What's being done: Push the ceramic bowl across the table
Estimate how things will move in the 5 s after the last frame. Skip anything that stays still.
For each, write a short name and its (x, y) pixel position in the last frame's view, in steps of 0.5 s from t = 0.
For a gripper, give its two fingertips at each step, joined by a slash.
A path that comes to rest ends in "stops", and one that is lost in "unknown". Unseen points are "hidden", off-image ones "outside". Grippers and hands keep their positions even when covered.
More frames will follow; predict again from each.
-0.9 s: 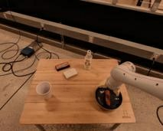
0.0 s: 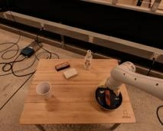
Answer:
black ceramic bowl: (109, 97) (109, 97) (109, 97) (109, 97) (109, 97) (109, 97) (108, 97) (106, 97) (105, 96) (102, 95) (96, 94)
red-brown wrapped snack bar: (108, 98) (108, 98) (108, 98) (108, 98) (108, 98) (108, 98) (107, 97) (105, 97) (104, 96) (101, 96) (96, 95)
robot's right gripper: (115, 95)/(98, 88) (115, 95)/(98, 88) (115, 95)/(98, 88) (116, 96)/(99, 88) (126, 99)/(109, 90) (128, 103)/(112, 92) (126, 104)/(111, 93) (121, 101)/(107, 90) (117, 98)/(103, 88) (114, 98)/(100, 88) (108, 96)/(94, 87)

